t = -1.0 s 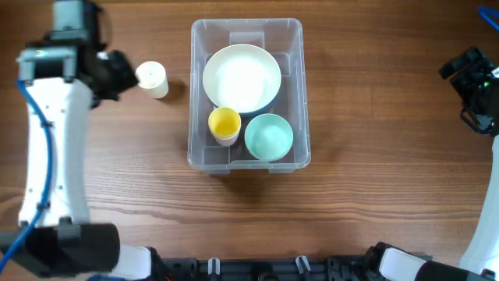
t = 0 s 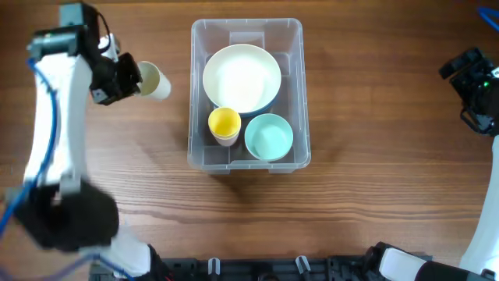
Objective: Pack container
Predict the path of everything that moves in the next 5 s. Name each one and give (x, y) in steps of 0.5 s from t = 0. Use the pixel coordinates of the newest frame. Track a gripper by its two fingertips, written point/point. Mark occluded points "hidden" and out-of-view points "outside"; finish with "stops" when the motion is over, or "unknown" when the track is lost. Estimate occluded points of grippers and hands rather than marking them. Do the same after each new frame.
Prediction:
cream cup: (152, 80) (213, 104) (225, 122) stops
robot's left gripper: (140, 91)/(140, 91) (204, 107)/(204, 107) (138, 97)/(181, 82) (52, 110)/(90, 79) (52, 111)/(90, 80) (52, 111)/(91, 79) (52, 111)/(91, 79) (52, 111)/(91, 79) (52, 110)/(91, 79) (82, 91)/(128, 69) (115, 157)/(154, 142)
robot's right gripper: (448, 64)/(475, 101) (448, 64)/(475, 101) (448, 64)/(475, 101) (448, 64)/(475, 101) (450, 93)/(488, 125) (369, 161)/(412, 163) (352, 170)/(389, 172) (350, 174)/(385, 177) stops

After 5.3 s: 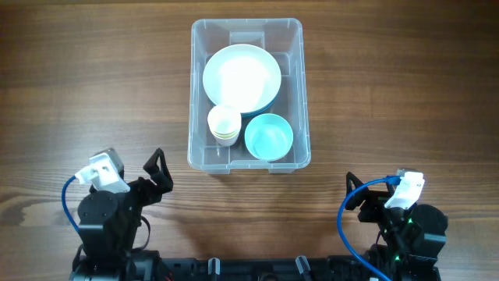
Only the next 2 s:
robot's left gripper: (122, 163)/(160, 151) (130, 170)/(165, 159) (136, 175)/(169, 164) stops

